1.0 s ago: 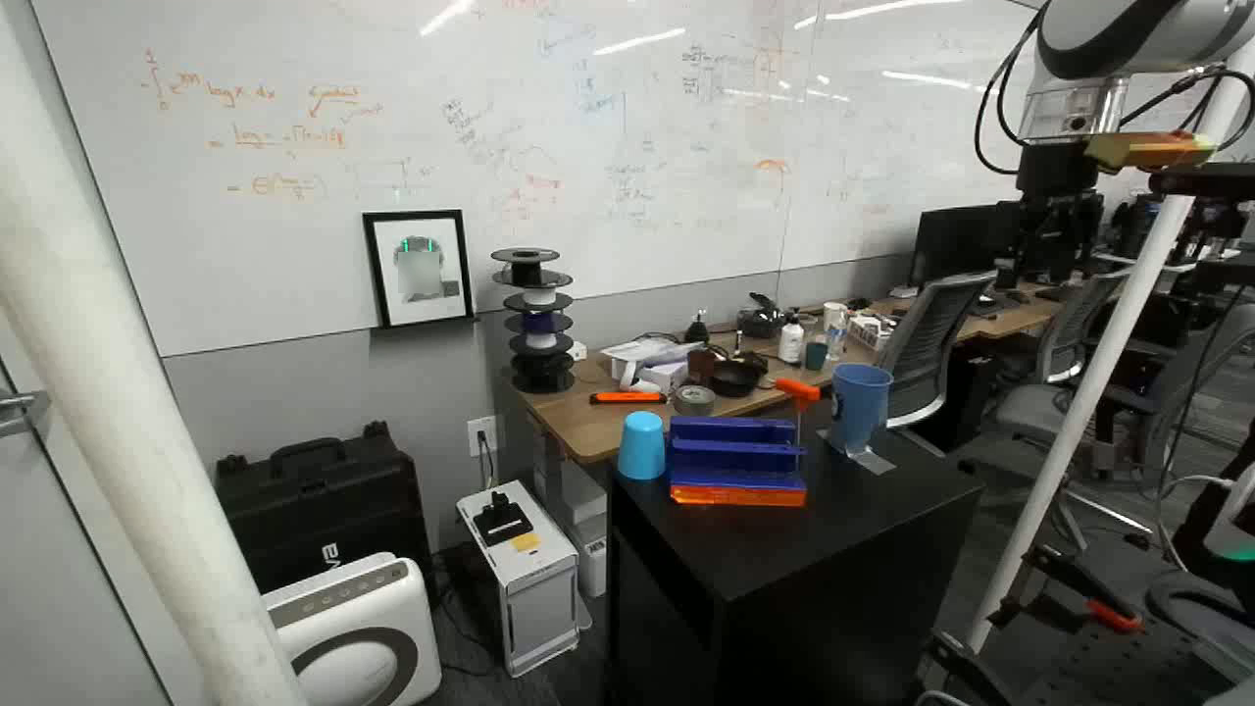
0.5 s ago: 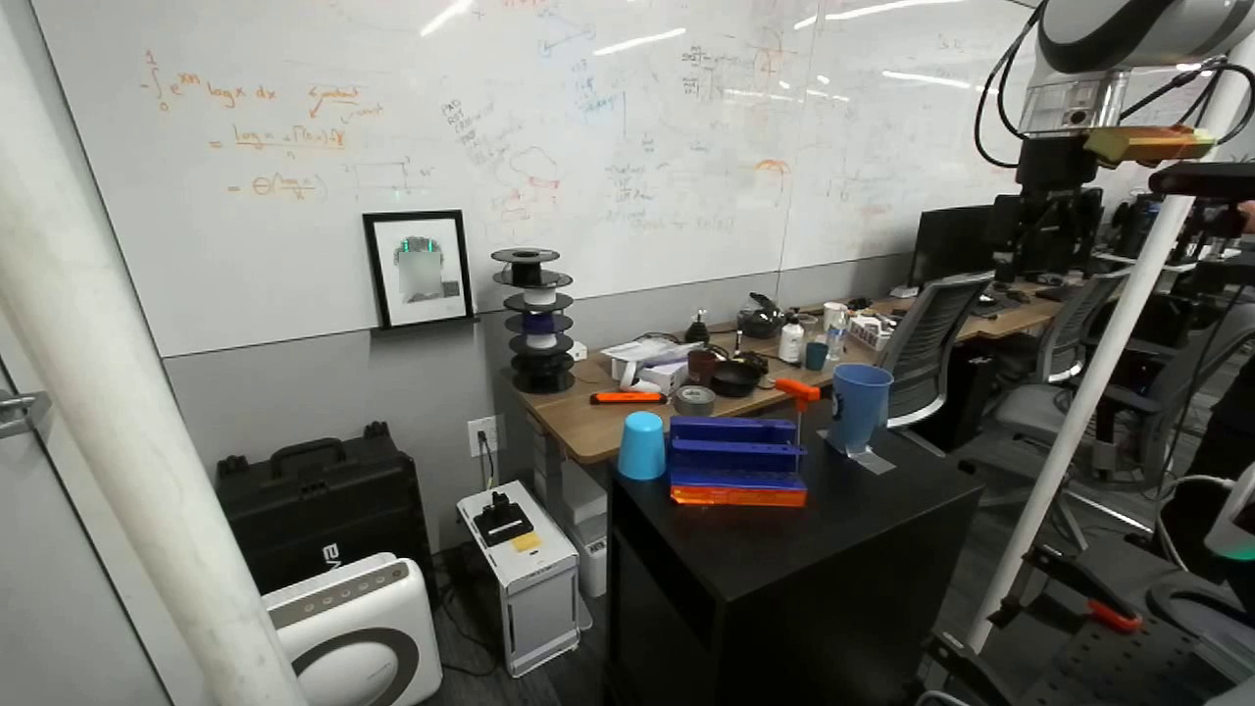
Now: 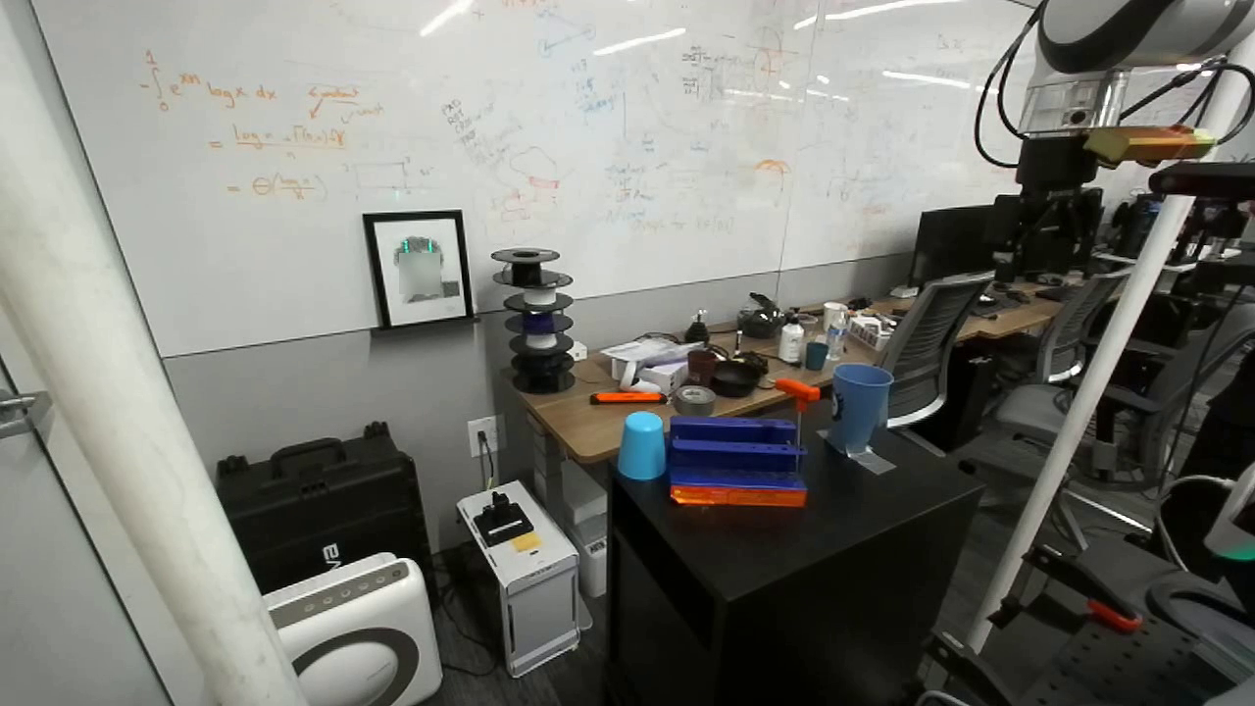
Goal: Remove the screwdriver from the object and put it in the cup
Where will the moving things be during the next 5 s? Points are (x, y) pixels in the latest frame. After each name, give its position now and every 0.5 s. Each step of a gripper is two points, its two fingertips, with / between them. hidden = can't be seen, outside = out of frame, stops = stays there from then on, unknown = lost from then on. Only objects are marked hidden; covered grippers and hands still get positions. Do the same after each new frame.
gripper: (1056, 273)/(1007, 282) (1056, 273)/(1007, 282) (1056, 273)/(1007, 282) (1056, 273)/(1007, 282) (1056, 273)/(1007, 282) (1056, 273)/(1007, 282) (1045, 274)/(998, 284) (937, 282)/(900, 297) (862, 317)/(820, 327) (818, 349)/(775, 359) (812, 385)/(768, 397)

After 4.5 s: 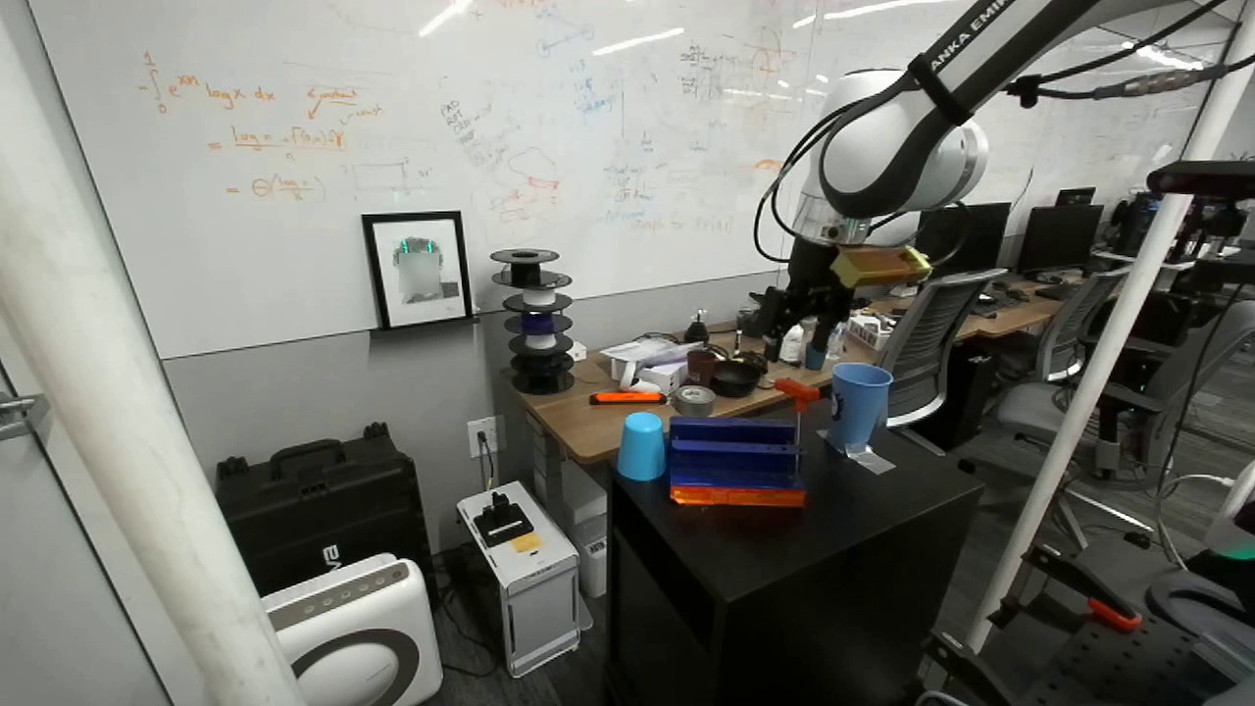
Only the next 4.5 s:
orange T-handle screwdriver: (798, 414) (798, 415) (798, 416) (808, 409) (817, 376) (838, 312) (884, 289) (867, 324) (851, 368) (857, 382)
gripper: (816, 350)/(773, 360) (811, 387)/(767, 399) (798, 410)/(773, 418) (804, 407)/(795, 410) (814, 372)/(805, 375) (835, 307)/(826, 310) (892, 275)/(883, 277) (856, 318)/(851, 319) (849, 370)/(844, 371) (877, 347)/(847, 351)

